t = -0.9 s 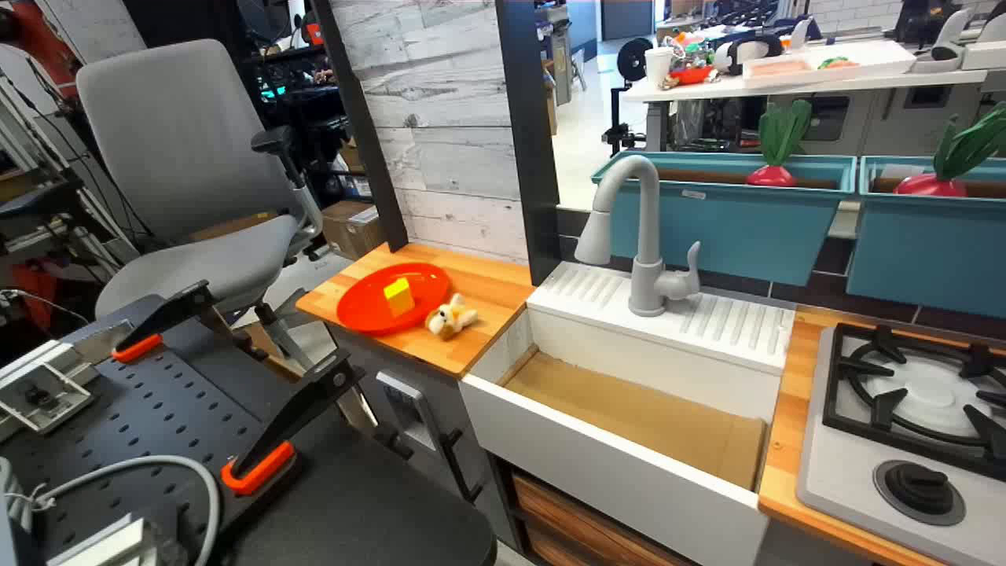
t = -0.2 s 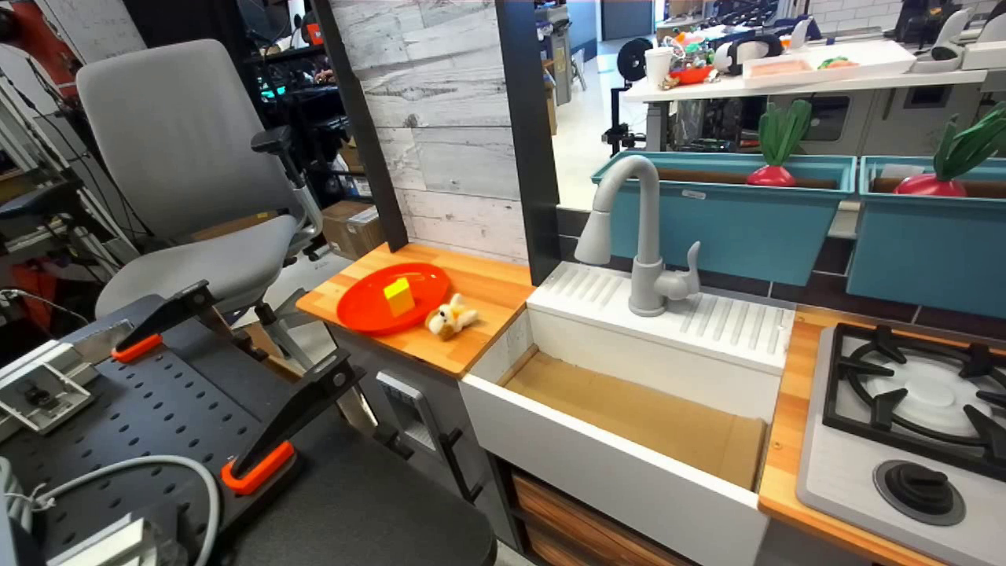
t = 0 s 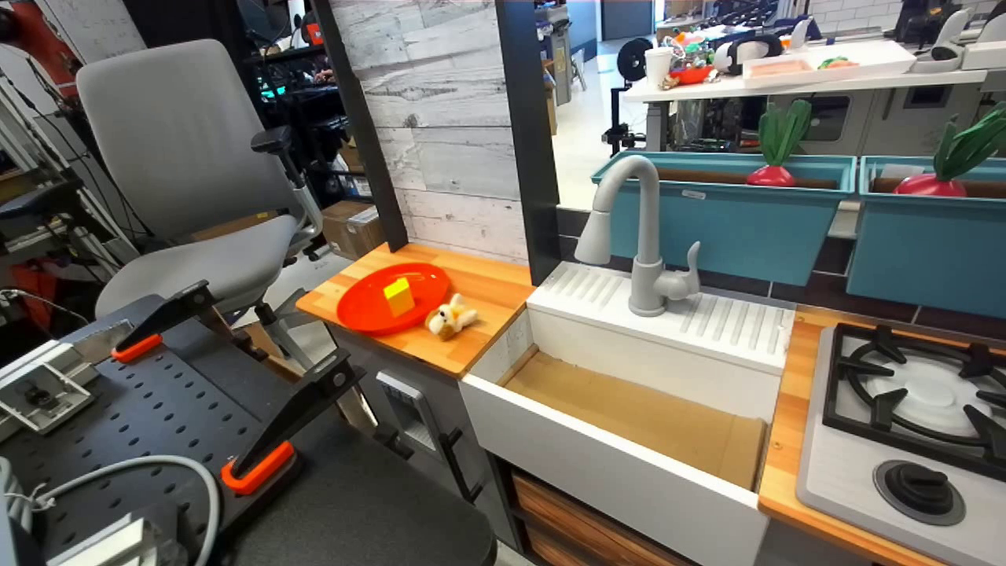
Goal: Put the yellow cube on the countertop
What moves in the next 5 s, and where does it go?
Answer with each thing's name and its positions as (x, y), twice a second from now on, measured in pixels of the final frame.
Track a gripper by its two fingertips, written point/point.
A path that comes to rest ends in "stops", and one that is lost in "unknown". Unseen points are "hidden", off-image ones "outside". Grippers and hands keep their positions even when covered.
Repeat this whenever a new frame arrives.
gripper: outside outside outside outside outside/(81, 10) (261, 151)/(242, 150) (345, 204)/(323, 196) (350, 209)/(329, 200) (372, 250)/(351, 230) (395, 282)/(374, 259) (407, 299)/(385, 277)

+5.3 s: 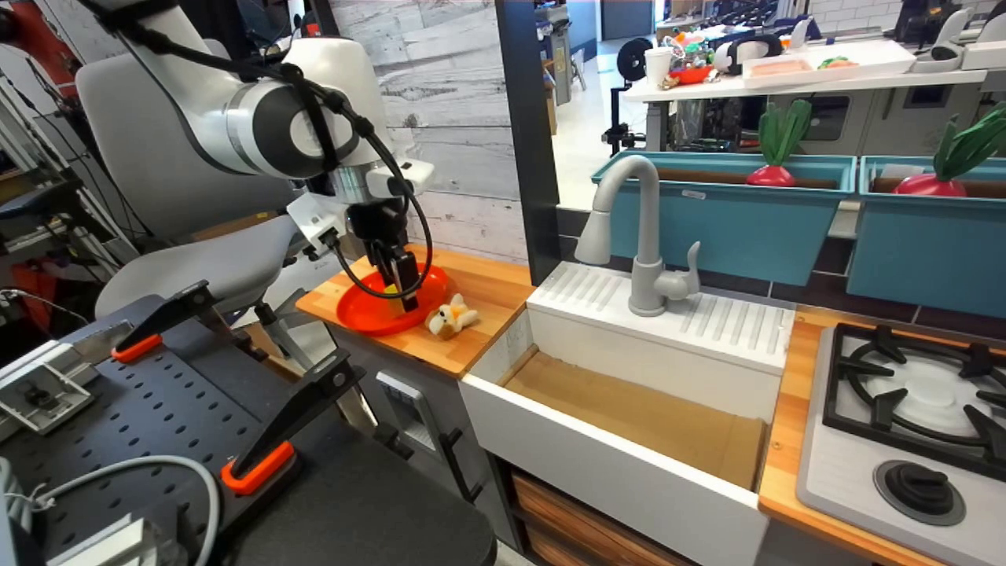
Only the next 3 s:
yellow cube: (399, 296) (403, 292) (424, 252) (456, 235) (473, 259) (481, 281) (481, 283)
gripper: (412, 308)/(394, 291) (412, 298)/(405, 291) (432, 249)/(425, 241) (470, 237)/(463, 228) (484, 268)/(477, 258) (491, 287)/(484, 277) (491, 290)/(474, 266)

